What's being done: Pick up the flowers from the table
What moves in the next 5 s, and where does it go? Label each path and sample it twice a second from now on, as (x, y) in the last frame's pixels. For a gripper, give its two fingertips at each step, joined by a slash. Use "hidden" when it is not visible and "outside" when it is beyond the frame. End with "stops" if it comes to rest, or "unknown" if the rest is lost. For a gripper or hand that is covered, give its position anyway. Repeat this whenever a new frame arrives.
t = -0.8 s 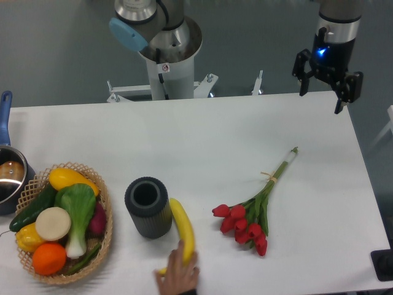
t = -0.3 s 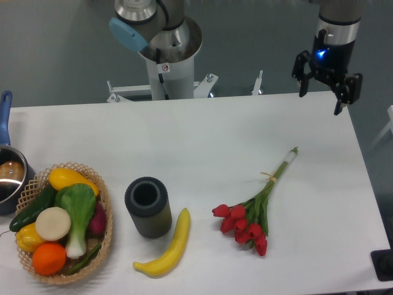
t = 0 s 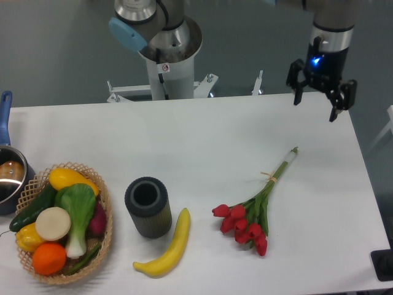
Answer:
bunch of red tulips: (254, 212) (254, 212) (254, 212) (254, 212) (254, 212) (254, 212) (254, 212) (254, 212) (254, 211) (254, 210) (271, 209)
gripper: (331, 117)/(299, 102) (317, 139)/(284, 125) (302, 170)/(271, 154) (291, 189)/(262, 172) (285, 196)/(258, 178) (282, 203)/(254, 185) (274, 202)/(247, 184) (270, 203)/(249, 188) (267, 201)/(253, 192) (265, 200)/(256, 194) (274, 199)/(266, 194)

